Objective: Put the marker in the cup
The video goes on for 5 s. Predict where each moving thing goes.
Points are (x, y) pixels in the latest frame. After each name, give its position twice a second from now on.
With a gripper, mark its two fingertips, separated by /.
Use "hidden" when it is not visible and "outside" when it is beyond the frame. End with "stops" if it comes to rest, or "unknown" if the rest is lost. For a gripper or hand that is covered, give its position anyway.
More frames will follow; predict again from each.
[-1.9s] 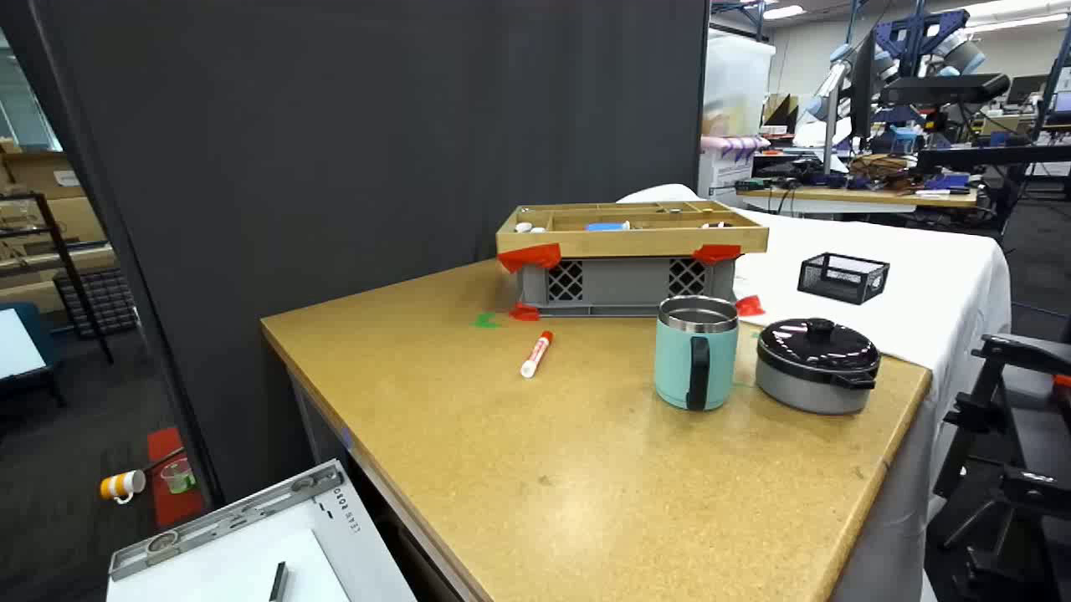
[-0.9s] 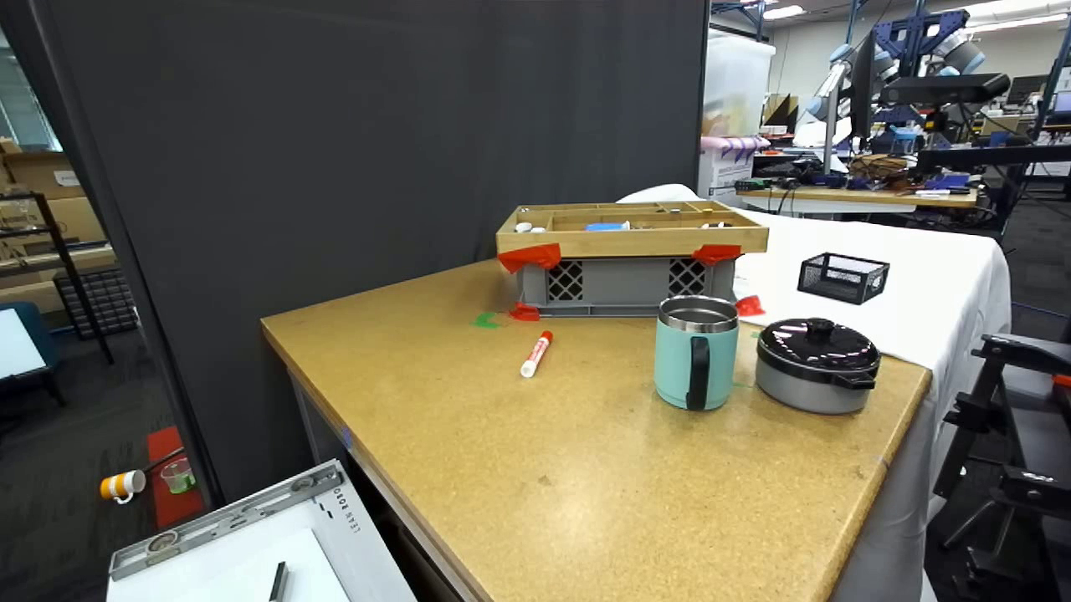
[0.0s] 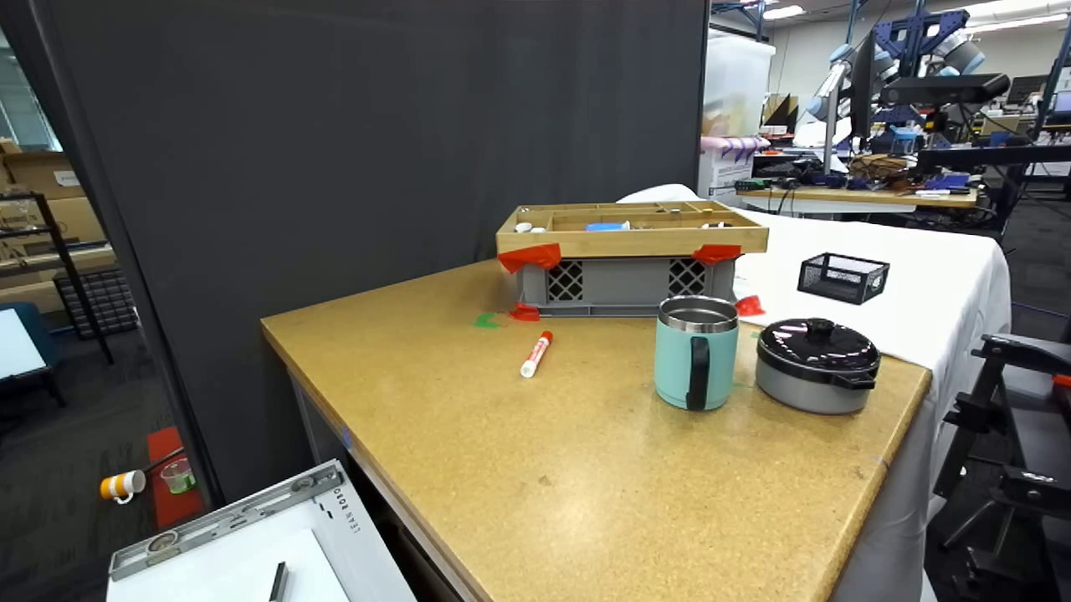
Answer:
gripper: outside (794, 37)/(720, 39) (705, 80)/(614, 73) (618, 156)/(538, 147) (594, 174)/(519, 167) (602, 213)/(530, 208) (586, 261)/(523, 259) (574, 313)/(512, 314) (573, 354)/(512, 353) (557, 371)/(518, 369) (539, 372)/(526, 371)

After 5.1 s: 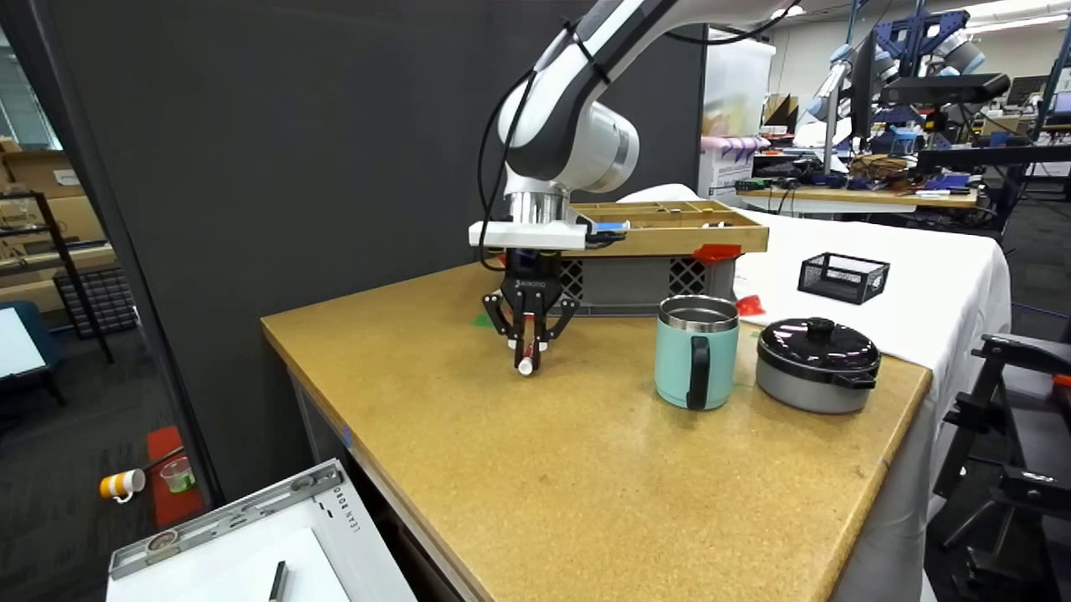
red and white marker: (530, 353) (553, 302) (576, 251) (599, 240) (621, 235) (661, 225) (706, 209) (724, 232) (710, 285) (700, 332) (696, 348)
gripper: (535, 369)/(522, 368) (526, 302)/(512, 300) (578, 261)/(563, 258) (613, 249)/(598, 245) (623, 246)/(608, 243) (673, 231)/(656, 229) (730, 189)/(711, 188) (757, 222)/(736, 221) (729, 276)/(710, 275) (722, 300)/(672, 296) (708, 243)/(631, 233)

